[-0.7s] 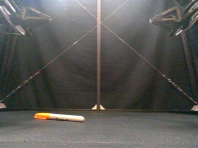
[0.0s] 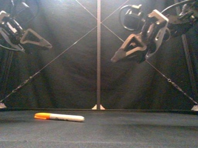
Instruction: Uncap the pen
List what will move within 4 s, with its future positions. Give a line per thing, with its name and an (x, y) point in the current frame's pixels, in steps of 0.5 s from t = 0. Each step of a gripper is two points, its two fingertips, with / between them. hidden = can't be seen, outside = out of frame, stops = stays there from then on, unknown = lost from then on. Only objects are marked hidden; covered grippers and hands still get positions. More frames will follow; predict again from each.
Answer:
white pen with orange cap: (59, 117) (59, 117) (59, 117) (59, 117) (61, 117) (72, 92) (74, 71) (71, 62) (70, 58)
robot's left gripper: (44, 42)/(44, 42) (45, 46)/(44, 45) (45, 47)/(43, 45) (45, 47)/(43, 45) (45, 48)/(43, 46) (51, 45)/(46, 38) (54, 51)/(49, 41) (55, 58)/(51, 48) (56, 56)/(54, 49)
robot's right gripper: (118, 50)/(118, 50) (89, 71)/(91, 76) (76, 86)/(81, 94) (73, 97)/(78, 103) (76, 104)/(78, 106) (89, 75)/(89, 76) (86, 62)/(86, 64) (83, 55)/(83, 56) (83, 54)/(83, 55)

